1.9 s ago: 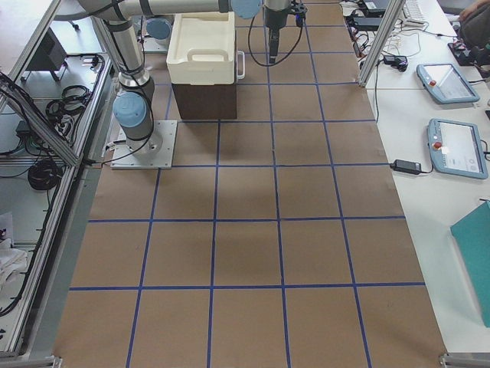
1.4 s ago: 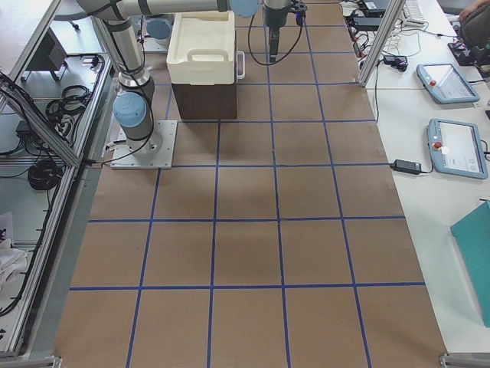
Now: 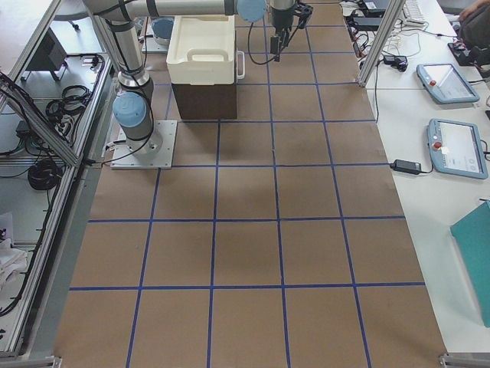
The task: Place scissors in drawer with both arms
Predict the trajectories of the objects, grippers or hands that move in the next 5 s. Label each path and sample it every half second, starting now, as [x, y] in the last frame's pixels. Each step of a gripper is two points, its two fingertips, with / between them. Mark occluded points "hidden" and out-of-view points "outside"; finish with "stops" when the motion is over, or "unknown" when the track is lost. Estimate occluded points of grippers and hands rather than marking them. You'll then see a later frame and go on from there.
robot's left gripper: outside outside outside outside outside [277, 3]/[263, 3] [279, 10]/[265, 9] [277, 13]/[264, 12] [276, 13]/[263, 13] [274, 13]/[266, 13] [273, 13]/[268, 13]
robot's right gripper: [285, 47]/[275, 60] [281, 50]/[266, 58] [276, 56]/[259, 61] [270, 59]/[253, 61] [266, 60]/[249, 59] [264, 64]/[247, 61] [260, 65]/[244, 62] [258, 67]/[241, 63] [257, 69]/[241, 65] stops

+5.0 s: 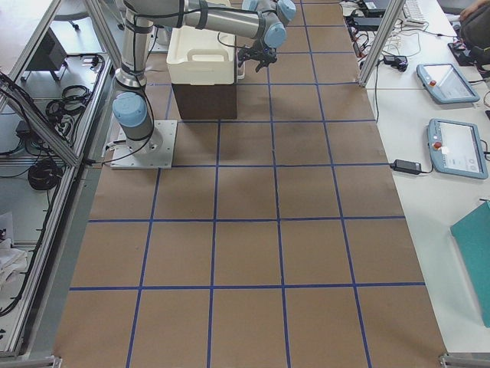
wooden drawer with white handle: [216, 68] [217, 68] [218, 68] [220, 68] [223, 68] [226, 68] [229, 68] [232, 69] [235, 69] [238, 69] [241, 69]
robot's left gripper: [273, 13]/[268, 13] [276, 8]/[271, 8] [278, 5]/[273, 5] outside outside outside outside outside stops
robot's right gripper: [255, 71]/[239, 67] [255, 73]/[239, 68] [259, 72]/[243, 69] [262, 71]/[246, 68] [265, 70]/[249, 69] [269, 70]/[252, 69] [273, 70]/[256, 70] [276, 69]/[259, 69] [279, 70]/[262, 70] [282, 69]/[265, 70] [284, 68]/[268, 69]

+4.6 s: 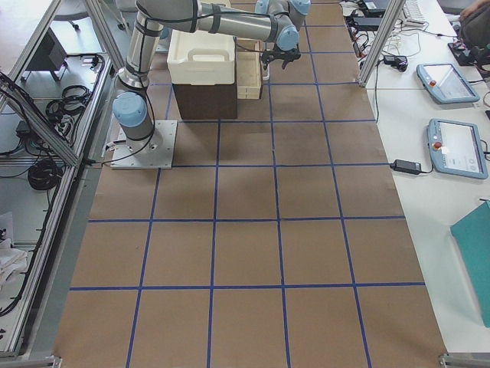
wooden drawer with white handle: [238, 69] [241, 69] [244, 69] [246, 69] [248, 70] [251, 70] stops
robot's left gripper: outside outside outside outside outside outside outside outside outside outside [274, 18]/[267, 18]
robot's right gripper: [282, 69]/[265, 70] [285, 68]/[268, 69] [288, 69]/[271, 70] [291, 70]/[274, 71] [292, 70]/[276, 71] [295, 69]/[279, 71] [297, 69]/[281, 72] [299, 70]/[282, 72] [297, 63]/[281, 66] [297, 49]/[283, 58] [291, 48]/[286, 62]

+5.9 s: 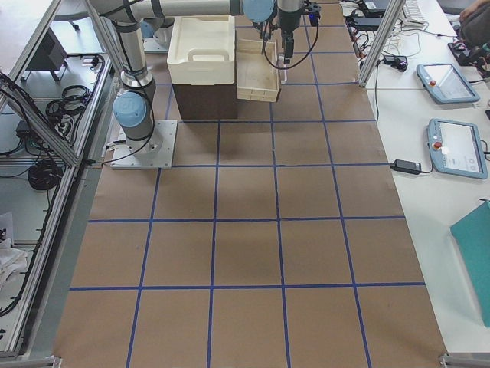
orange-handled scissors: [265, 38] [262, 48] [259, 57] [256, 62] [253, 66] stops
robot's left gripper: [267, 42]/[260, 41] [265, 50]/[257, 49] [262, 57]/[255, 56] [259, 62]/[252, 61] [257, 64]/[250, 63] [263, 63]/[249, 62] [269, 56]/[252, 55] [281, 32]/[262, 35] [286, 4]/[270, 15] outside outside
robot's right gripper: [282, 47]/[284, 63] [274, 47]/[275, 62] [275, 50]/[277, 65] [276, 51]/[278, 66] [277, 53]/[279, 68] [277, 53]/[278, 69] [276, 53]/[278, 69] [276, 54]/[275, 69] [272, 55]/[271, 70] stops

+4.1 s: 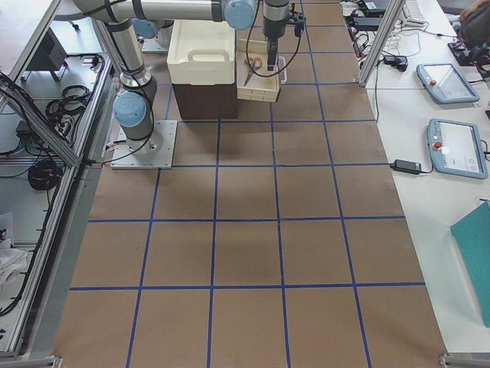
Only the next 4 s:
robot's left gripper: outside/[269, 9] outside outside outside outside outside outside stops

